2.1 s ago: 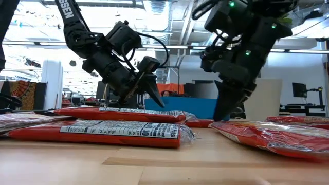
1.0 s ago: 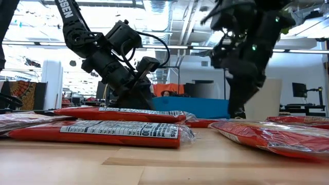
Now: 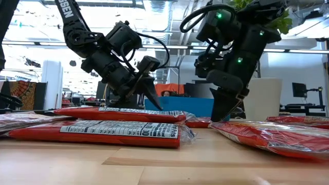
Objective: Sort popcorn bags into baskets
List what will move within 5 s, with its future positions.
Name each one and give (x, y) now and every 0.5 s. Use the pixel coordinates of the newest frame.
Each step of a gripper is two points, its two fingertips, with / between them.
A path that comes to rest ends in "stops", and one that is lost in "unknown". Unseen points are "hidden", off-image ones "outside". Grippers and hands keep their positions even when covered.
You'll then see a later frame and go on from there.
red popcorn bag: (179, 121) (174, 101) (174, 69) (178, 54) (184, 77) (188, 93) (190, 94) hidden hidden hidden hidden
red popcorn bag: (303, 123) (303, 123) (303, 123) (303, 123) (303, 123) (303, 123) (303, 123) (303, 123) (295, 123) (276, 122) (221, 122)
red popcorn bag: (278, 138) (278, 138) (278, 139) (278, 139) (278, 139) (278, 139) (278, 139) (278, 139) (277, 139) (277, 139) (269, 141)
robot's left gripper: (148, 126)/(157, 116) (149, 110)/(149, 109) (156, 48)/(156, 48) (166, 44)/(166, 44) (178, 69)/(178, 69) (181, 85)/(181, 85) (191, 83)/(192, 82) (181, 57)/(184, 50) (150, 1)/outside (108, 2)/outside (104, 58)/(108, 43)
robot's right gripper: (210, 125)/(212, 125) (218, 83)/(219, 84) (234, 60)/(235, 61) (239, 62)/(240, 63) (238, 62)/(239, 63) (237, 63)/(239, 64) (237, 63)/(239, 64) (264, 75)/(267, 75) (299, 102)/(299, 101) (280, 130)/(281, 129) (154, 102)/(155, 103)

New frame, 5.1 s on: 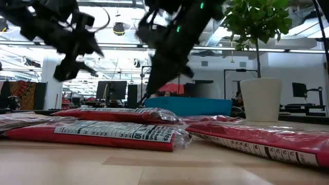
red popcorn bag: (208, 122) (208, 122) (208, 122) (208, 122) (207, 122) (202, 122) (196, 122) (181, 122) (178, 122) stops
robot's left gripper: (99, 71)/(105, 57) (107, 94)/(114, 82) (121, 111)/(129, 96) (135, 120)/(144, 105) (139, 122)/(148, 107) (143, 119)/(151, 102) (142, 121)/(150, 106) (141, 123)/(149, 108) (137, 120)/(144, 102) (125, 127)/(133, 110) (125, 128)/(134, 111)
robot's right gripper: (151, 90)/(152, 90) (216, 94)/(216, 94) (243, 102)/(244, 102) (226, 113)/(226, 113) (205, 115)/(205, 115) (233, 118)/(234, 118) (215, 128)/(215, 128) (185, 125)/(186, 125) (187, 89)/(188, 89) (193, 107)/(193, 107) (177, 113)/(177, 113)

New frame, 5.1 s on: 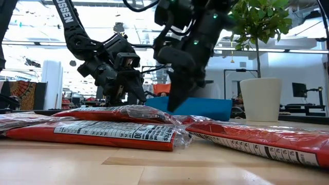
red popcorn bag: (178, 122) (175, 121) (163, 117) (153, 111) (155, 98) (161, 69) (167, 65) (171, 90) (167, 96) (164, 103) (164, 103)
red popcorn bag: (116, 115) (116, 115) (116, 115) (116, 115) (98, 115) (51, 115) (23, 115) stops
robot's left gripper: (125, 128)/(134, 112) (120, 134)/(128, 119) (119, 136)/(128, 122) (122, 135)/(128, 125) (125, 116)/(125, 115) (141, 60)/(142, 60) (164, 60)/(164, 60) (165, 92)/(165, 91) (161, 97)/(163, 94) (151, 90)/(155, 83) (159, 83)/(162, 80)
robot's right gripper: (170, 110)/(171, 110) (190, 95)/(190, 95) (190, 128)/(191, 128) (172, 126)/(172, 126) (198, 88)/(199, 89) (218, 56)/(218, 56) (226, 61)/(226, 62) (229, 59)/(229, 60) (231, 60)/(231, 60) (228, 60)/(229, 60) (231, 58)/(231, 58)

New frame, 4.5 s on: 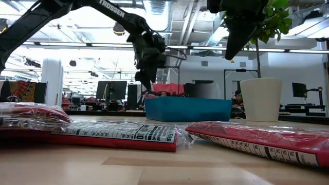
red popcorn bag: (267, 141) (267, 141) (267, 141) (267, 141) (267, 141) (267, 142) (246, 137) (201, 127) (175, 123) (168, 120) (169, 100)
red popcorn bag: (23, 115) (23, 115) (23, 115) (23, 115) (23, 115) (23, 115) (21, 115) (17, 116) (15, 117) stops
robot's left gripper: (151, 90)/(155, 83) (159, 83)/(162, 80) (164, 99)/(164, 99) (168, 104)/(168, 104) (161, 29)/(161, 29) (109, 38)/(107, 29) (115, 89)/(116, 73) (127, 122)/(130, 104) (137, 121)/(142, 104) (141, 122)/(146, 110) (142, 112)/(143, 111)
robot's right gripper: (228, 60)/(229, 60) (231, 58)/(231, 58) (231, 57)/(231, 57) (232, 56)/(232, 56) (248, 56)/(248, 56) outside (280, 143)/(279, 143) (213, 132)/(213, 132) (188, 125)/(188, 125) (176, 120)/(176, 120) (193, 82)/(193, 82)

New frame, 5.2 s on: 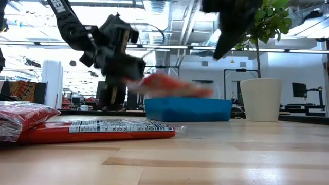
red popcorn bag: (170, 87) (184, 34) (192, 68) (192, 92) (193, 98) hidden hidden hidden hidden hidden hidden
red popcorn bag: (14, 118) (14, 118) (14, 118) (14, 118) (14, 118) (14, 118) (14, 118) (13, 119) (11, 123) (9, 125) (9, 125)
robot's left gripper: (141, 85)/(141, 85) (165, 34)/(165, 34) (179, 62)/(179, 61) (186, 86)/(186, 86) (186, 88)/(189, 84) (163, 63)/(166, 53) (132, 26)/(129, 8) (83, 73)/(84, 53) (87, 84)/(89, 66) (105, 96)/(109, 79) (121, 82)/(126, 65)
robot's right gripper: (213, 60)/(214, 60) (232, 51)/(233, 52) (238, 50)/(238, 51) (243, 51)/(243, 51) (244, 51)/(244, 52) (235, 48)/(235, 48) (193, 45)/(193, 46) (164, 76)/(164, 76) (155, 129)/(155, 129) (160, 106)/(160, 106) (145, 84)/(145, 84)

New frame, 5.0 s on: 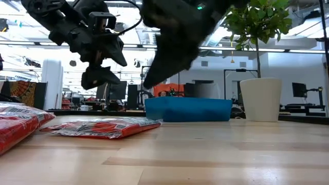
red popcorn bag: (102, 127) (114, 126) (138, 124) (142, 124) (139, 124) (145, 122) (148, 119) (147, 114) (146, 110) (162, 64) (171, 73)
robot's left gripper: (121, 82)/(126, 65) (118, 84)/(122, 68) (121, 88)/(125, 76) (120, 104)/(124, 93) (126, 119)/(130, 108) (136, 110)/(140, 101) (129, 119)/(132, 107) (132, 124)/(135, 110) (132, 111)/(133, 110) (146, 51)/(146, 51) (164, 61)/(164, 61)
robot's right gripper: (145, 84)/(145, 84) (144, 121)/(144, 121) (151, 110)/(152, 110) (142, 101)/(142, 101) (161, 110)/(161, 110) (147, 115)/(148, 115) (163, 129)/(163, 129) (159, 127)/(159, 127) (175, 103)/(174, 103) (224, 55)/(224, 55) (234, 3)/(234, 3)

